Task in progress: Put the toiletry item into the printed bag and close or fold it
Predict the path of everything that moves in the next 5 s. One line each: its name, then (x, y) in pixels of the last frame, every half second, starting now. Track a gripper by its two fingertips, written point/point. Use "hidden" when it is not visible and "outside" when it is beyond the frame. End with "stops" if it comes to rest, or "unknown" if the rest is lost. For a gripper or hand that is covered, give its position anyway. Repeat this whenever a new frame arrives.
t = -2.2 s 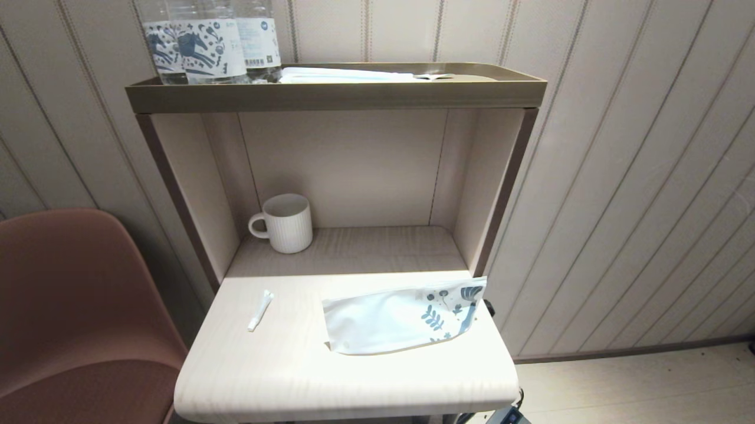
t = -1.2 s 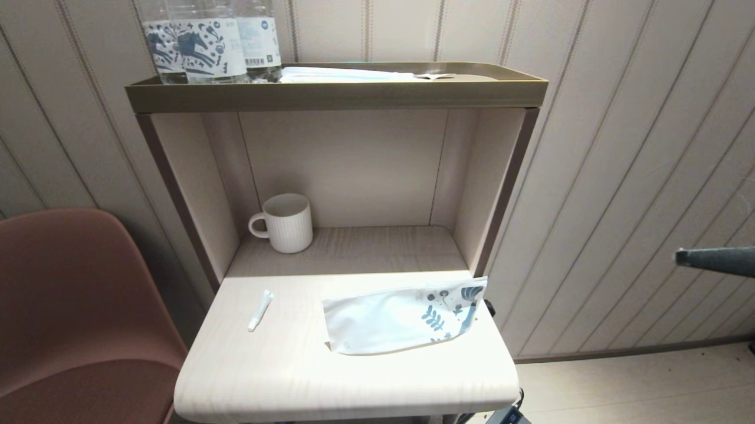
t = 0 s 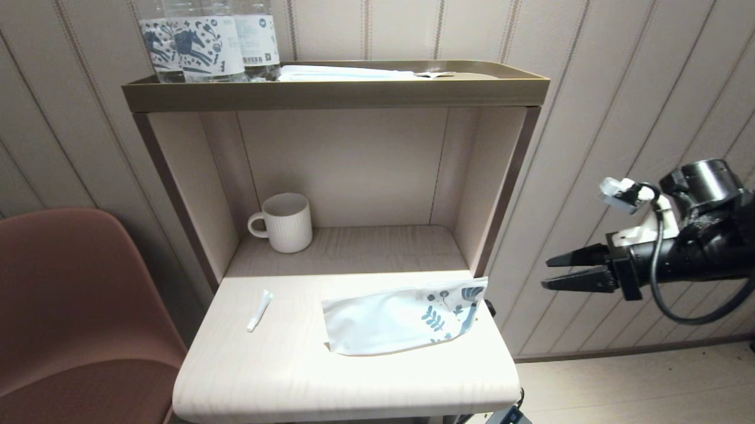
white zip bag with blue print: (403, 317) (403, 317) (403, 317) (403, 317) (403, 317) (403, 317) (402, 310) (400, 302) (399, 294) (424, 298) (450, 302)
robot's right gripper: (543, 287)/(547, 266) (493, 319)/(495, 289) (466, 315)/(470, 280) (447, 322)/(450, 283) (445, 324)/(449, 284) (443, 324)/(447, 284) (444, 323)/(448, 284) (444, 311)/(446, 290) (445, 303)/(445, 302) (486, 312)/(485, 310) (518, 312)/(518, 310)

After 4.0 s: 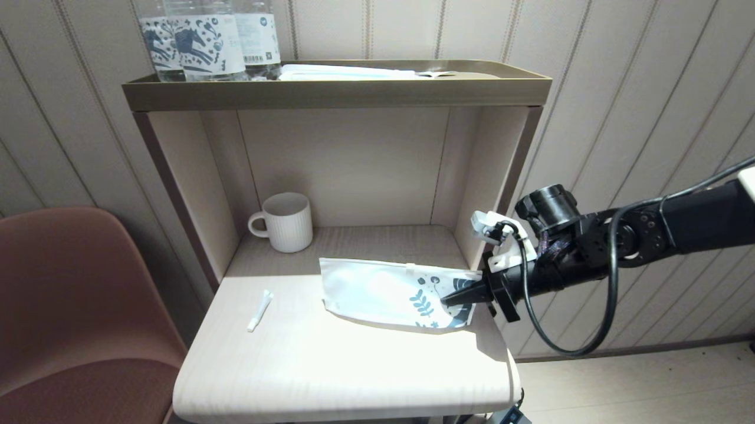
white zip bag with blue print: (399, 294) (424, 298) (450, 302) (474, 304) (457, 281) (391, 306) (363, 322) (335, 338) (323, 339) (317, 333) (314, 325)
robot's left gripper: outside outside outside outside outside outside outside (213, 163)/(213, 163) (289, 234)/(289, 235) (291, 245)/(288, 265) (304, 243)/(305, 294)
robot's right gripper: (445, 303)/(445, 302) (486, 312)/(485, 310) (518, 312)/(518, 310) (526, 334)/(526, 332) (504, 304)/(505, 302) (444, 320)/(445, 318) (427, 324)/(427, 321) (402, 341)/(402, 338) (391, 343)/(392, 340) (387, 341)/(388, 338) (379, 333)/(380, 330)

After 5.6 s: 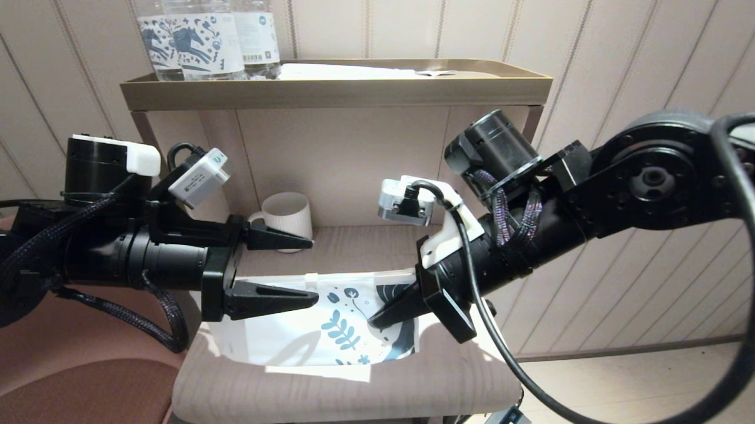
white zip bag with blue print: (310, 319) (310, 323) (309, 323) (307, 321) (308, 320) (310, 320) (317, 320) (324, 320) (337, 316) (353, 306) (371, 294)
robot's left gripper: (312, 241)/(318, 295) (311, 242)/(317, 301) (311, 244)/(317, 304) (312, 246)/(318, 306) (313, 255)/(317, 295) (316, 271)/(316, 273) stops
robot's right gripper: (371, 327)/(371, 325) (372, 333)/(373, 330) (370, 331)/(371, 329) (368, 329)/(369, 327) (367, 328)/(367, 326) (366, 329)/(366, 327) (367, 327)/(367, 325) (379, 330)/(379, 328) (386, 320)/(387, 318) (404, 299)/(404, 297) (424, 280)/(424, 278)

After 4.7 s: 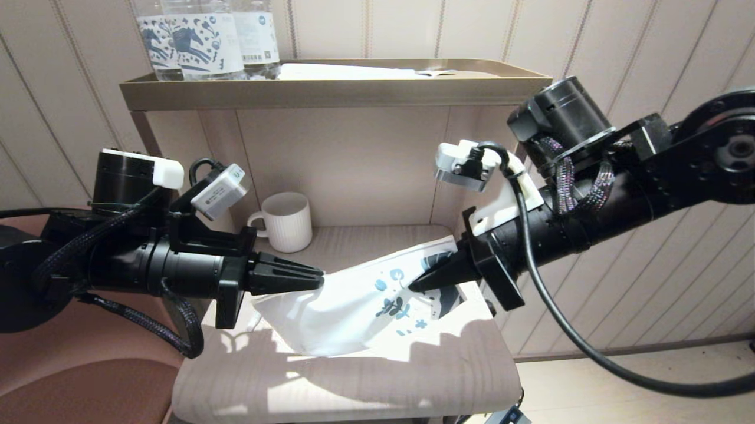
white zip bag with blue print: (360, 300) (381, 288) (395, 280) (405, 278) (413, 278) (414, 275) (411, 269) (407, 263) (402, 265) (397, 270) (392, 275)
robot's left gripper: (320, 274)/(320, 276) (322, 276)/(322, 278) (324, 276)/(324, 279) (325, 276)/(326, 278) (326, 277)/(326, 279) (316, 258)/(317, 261) (313, 258)/(314, 260) (311, 248)/(316, 271) (315, 248)/(321, 285) (316, 253)/(320, 278) (317, 266)/(318, 267)
robot's right gripper: (413, 288)/(414, 286) (434, 270)/(434, 268) (450, 259)/(450, 257) (462, 257)/(463, 255) (474, 256)/(474, 255) (468, 262)/(468, 260) (463, 266)/(463, 264) (462, 266)/(463, 264) (457, 272)/(457, 269) (454, 277)/(454, 275) (449, 282)/(449, 280)

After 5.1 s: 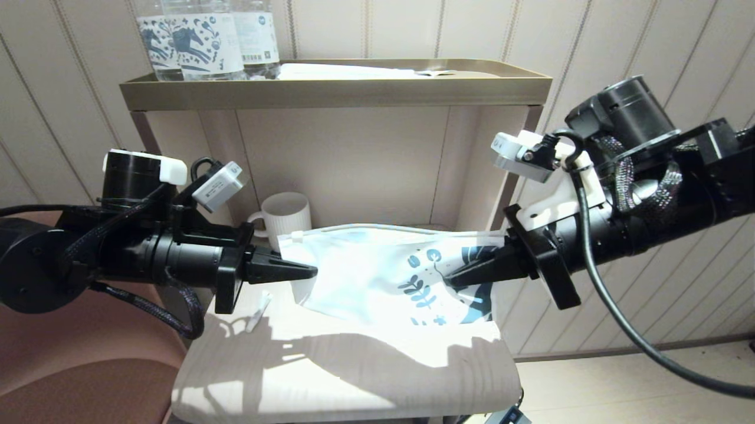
white zip bag with blue print: (392, 276) (368, 290) (344, 305) (361, 298) (375, 291) (379, 286) (398, 278) (424, 267) (429, 261) (434, 259) (435, 257)
robot's left gripper: (317, 266)/(317, 267) (317, 271)/(317, 273) (329, 286)/(329, 288) (324, 270)/(324, 271) (316, 257)/(316, 258) (314, 255)/(315, 271) (303, 242)/(308, 275) (268, 282)/(278, 323) (245, 289)/(269, 334) (229, 292)/(262, 333) (239, 295)/(271, 330)
robot's right gripper: (446, 284)/(446, 282) (408, 292)/(409, 290) (376, 307)/(376, 305) (394, 307)/(395, 305) (421, 301)/(421, 299) (423, 299)/(423, 297) (445, 286)/(445, 284) (472, 281)/(472, 279) (478, 276)/(477, 274) stops

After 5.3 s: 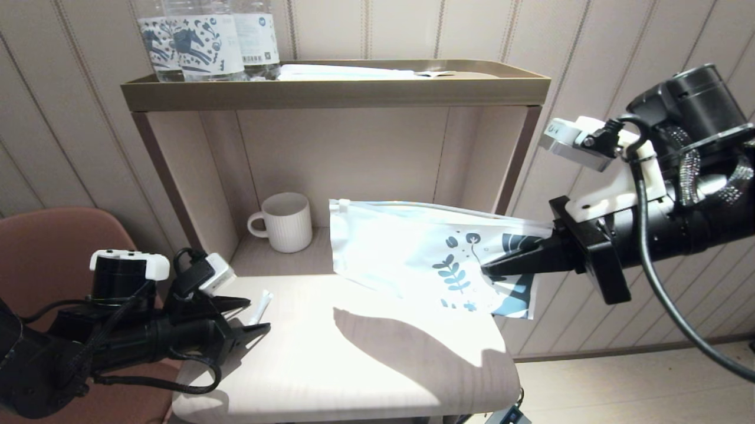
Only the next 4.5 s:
white zip bag with blue print: (436, 257) (439, 263) (424, 272) (409, 280) (395, 288) (392, 285) stops
small white toiletry tube: (260, 311) (261, 305) (291, 263) (323, 219) (354, 184) (368, 218) (379, 234) (387, 243) (393, 251) (393, 258)
robot's left gripper: (247, 302)/(267, 325) (258, 306)/(260, 308) (266, 218)/(267, 220) (301, 175)/(303, 177) (349, 188)/(350, 189) (363, 222)/(363, 223) (373, 236)/(373, 238) (384, 249)/(384, 251) (387, 256)/(387, 258) (386, 261)/(387, 263)
robot's right gripper: (484, 273)/(484, 271) (486, 279)/(486, 277) (474, 296)/(474, 294) (448, 294)/(449, 292) (436, 303)/(437, 301) (432, 299)/(433, 297) (429, 300)/(429, 297) (429, 299)/(429, 297) (428, 297)/(428, 295) (425, 289)/(425, 286)

